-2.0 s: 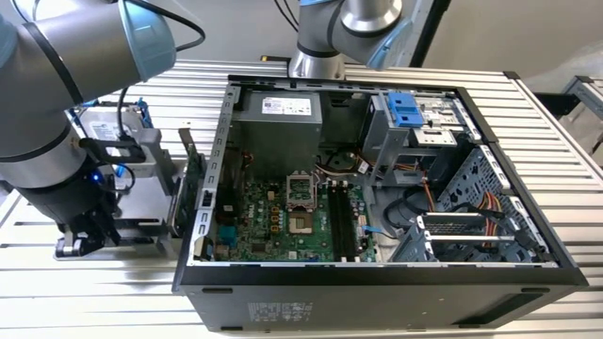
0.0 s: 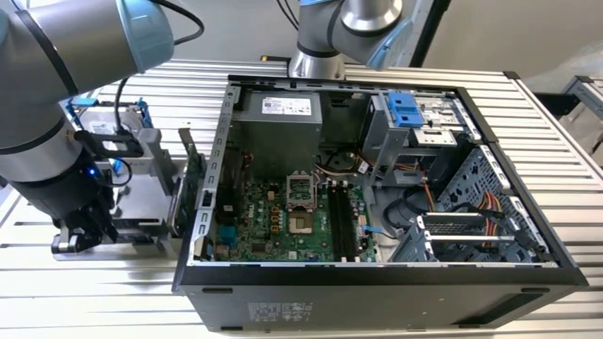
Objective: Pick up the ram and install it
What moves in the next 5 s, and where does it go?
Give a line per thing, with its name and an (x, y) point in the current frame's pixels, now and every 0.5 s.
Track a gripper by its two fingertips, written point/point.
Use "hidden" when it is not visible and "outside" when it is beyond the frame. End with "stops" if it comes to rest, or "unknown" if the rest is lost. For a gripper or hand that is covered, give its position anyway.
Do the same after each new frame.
RAM stick: (107, 238) (106, 237) (105, 236) (104, 235) (103, 234) (102, 233) (102, 233) stops

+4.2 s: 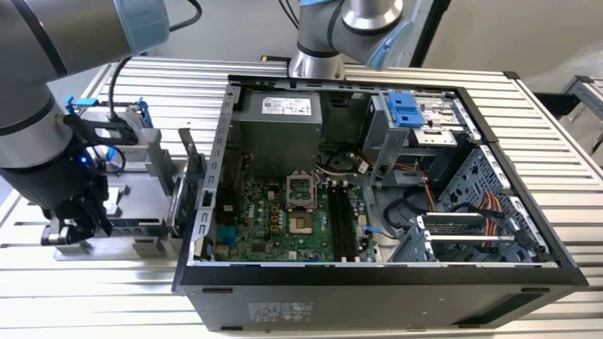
RAM stick: (100, 231) (99, 230) (98, 229) (97, 228) (96, 227) (95, 226) (95, 225) (94, 224) stops
black robot gripper: (108, 233)/(109, 228) (108, 232)/(109, 227) (107, 231)/(108, 226) (106, 230)/(107, 225) (106, 229)/(107, 224) (105, 228)/(106, 223) (104, 227)/(105, 222) (103, 226)/(104, 221) stops

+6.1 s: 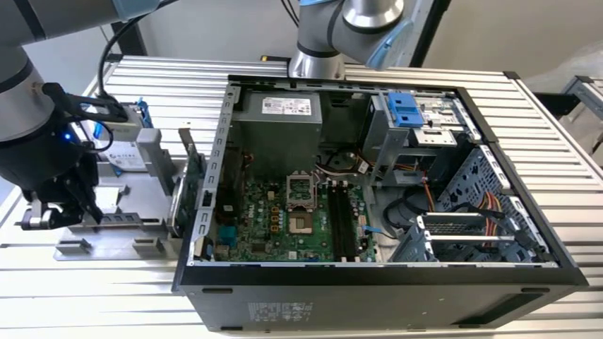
RAM stick: (89, 218) (88, 218) (87, 216) (86, 216) (85, 215) (84, 213) (83, 212) (81, 210) (80, 209) stops
black robot gripper: (99, 221)/(100, 217) (98, 220)/(99, 215) (97, 219)/(98, 214) (96, 218)/(97, 213) (95, 217)/(96, 212) (94, 216)/(95, 211) (93, 215)/(94, 210) (92, 213)/(93, 208) (91, 212)/(92, 207) stops

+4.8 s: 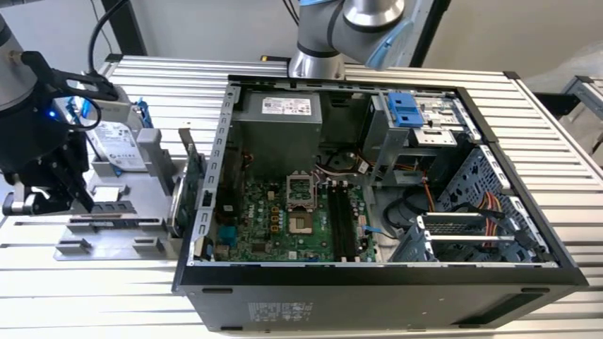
RAM stick: (78, 207) (77, 205) (76, 204) (75, 203) (73, 202) (72, 200) (71, 199) (70, 197) (68, 195) stops
black robot gripper: (89, 209)/(90, 204) (88, 208)/(89, 204) (87, 207)/(88, 202) (86, 206)/(87, 201) (85, 204)/(86, 200) (83, 203)/(84, 198) (82, 201)/(83, 196) (81, 199)/(82, 194) (79, 197)/(80, 193) (78, 195)/(79, 191) (76, 194)/(77, 189)

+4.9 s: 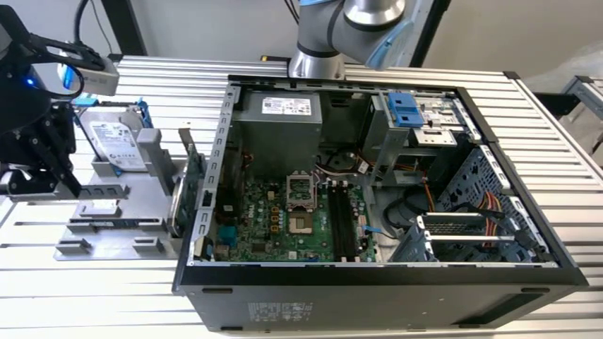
RAM stick: (66, 192) (64, 190) (62, 188) (60, 186) (58, 183) (56, 180) (54, 177) (52, 175) (50, 171) (48, 169) (46, 166)
black robot gripper: (76, 194)/(77, 189) (74, 192)/(75, 187) (73, 190)/(73, 185) (71, 187)/(72, 183) (68, 184)/(69, 180) (66, 182)/(67, 177) (64, 179)/(65, 174) (62, 176)/(63, 171) (58, 172)/(59, 168) (56, 170)/(57, 165) (54, 167)/(56, 162)

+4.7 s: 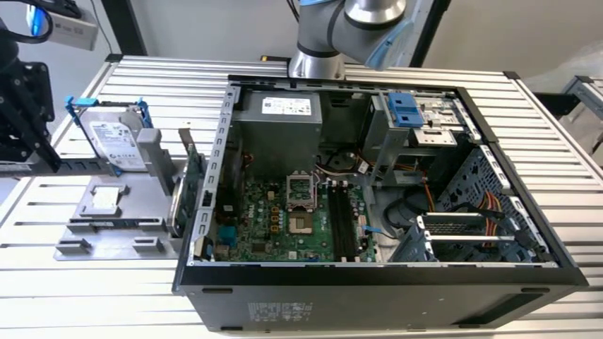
RAM stick: (47, 168) (45, 165) (43, 162) (41, 159) (40, 157) (39, 156) (42, 156) (45, 156) (48, 155) (50, 155) (53, 155)
black robot gripper: (55, 169)/(57, 164) (53, 166)/(55, 161) (51, 164)/(53, 159) (49, 161)/(51, 156) (47, 159)/(49, 154) (45, 157)/(47, 153) (49, 157)/(50, 153) (52, 157)/(54, 153) (55, 157)/(57, 153) (58, 157)/(60, 153) (60, 157)/(62, 153)

